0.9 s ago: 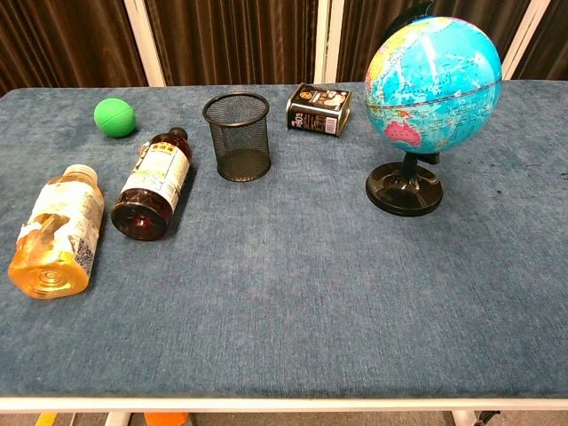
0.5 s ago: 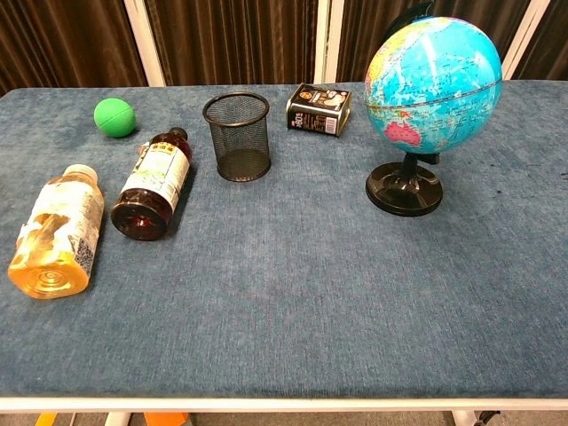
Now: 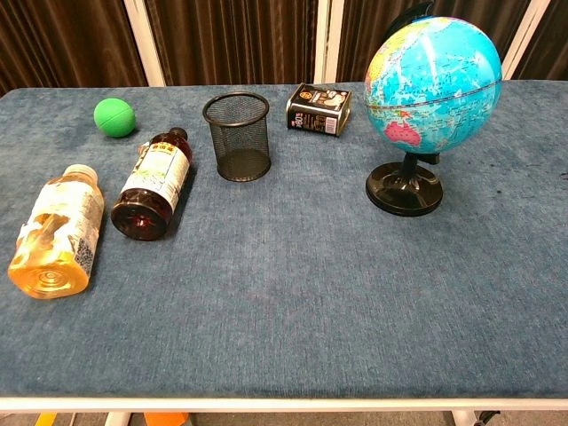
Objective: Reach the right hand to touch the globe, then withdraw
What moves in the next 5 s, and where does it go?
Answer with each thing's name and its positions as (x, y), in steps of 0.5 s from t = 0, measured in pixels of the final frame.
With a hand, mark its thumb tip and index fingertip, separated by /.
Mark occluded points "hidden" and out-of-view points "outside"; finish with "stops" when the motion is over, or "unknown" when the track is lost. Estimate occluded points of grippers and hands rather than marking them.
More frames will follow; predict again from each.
black five-fingered robot hand: outside (507, 201)/(452, 54) (518, 193)/(468, 52) (543, 179)/(503, 48) (548, 184)/(507, 39) (512, 209)/(458, 62) (522, 198)/(475, 57) (546, 175)/(513, 46) (538, 190)/(498, 46) (514, 221)/(458, 79) (527, 217)/(477, 78)

